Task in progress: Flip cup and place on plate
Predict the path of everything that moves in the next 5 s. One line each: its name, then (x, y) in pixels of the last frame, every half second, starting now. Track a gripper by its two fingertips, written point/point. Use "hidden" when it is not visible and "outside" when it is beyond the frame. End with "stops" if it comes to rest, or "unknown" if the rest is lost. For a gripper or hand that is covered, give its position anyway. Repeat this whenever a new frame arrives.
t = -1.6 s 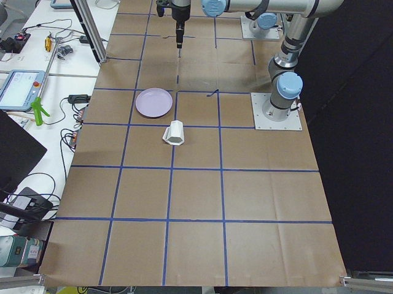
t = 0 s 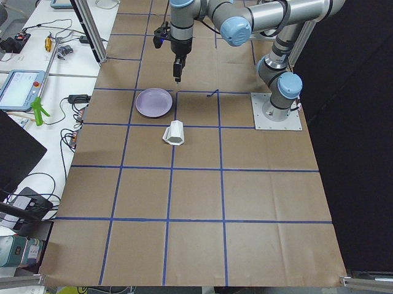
white faceted cup: (174, 133) (174, 133) (174, 133) (174, 133) (174, 133) (174, 133) (174, 132) (173, 130) (166, 119) (156, 104) (150, 93)
black two-finger gripper: (177, 83)/(178, 78) (176, 111)/(177, 106) (175, 139)/(175, 134) (174, 140)/(174, 134) (174, 138)/(174, 131) (173, 136)/(173, 128) (173, 131)/(173, 126) (172, 127)/(171, 124) (165, 115)/(164, 112) (156, 100)/(156, 97) (150, 90)/(150, 87)

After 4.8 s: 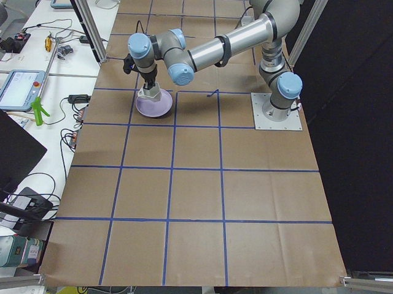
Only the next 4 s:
black two-finger gripper: (150, 90)/(150, 87) (151, 89)/(152, 86) (152, 87)/(153, 85) (153, 90)/(155, 87) (154, 90)/(156, 87) (154, 75)/(157, 75) (160, 63)/(163, 64) (174, 53)/(176, 52) (182, 47)/(184, 45)

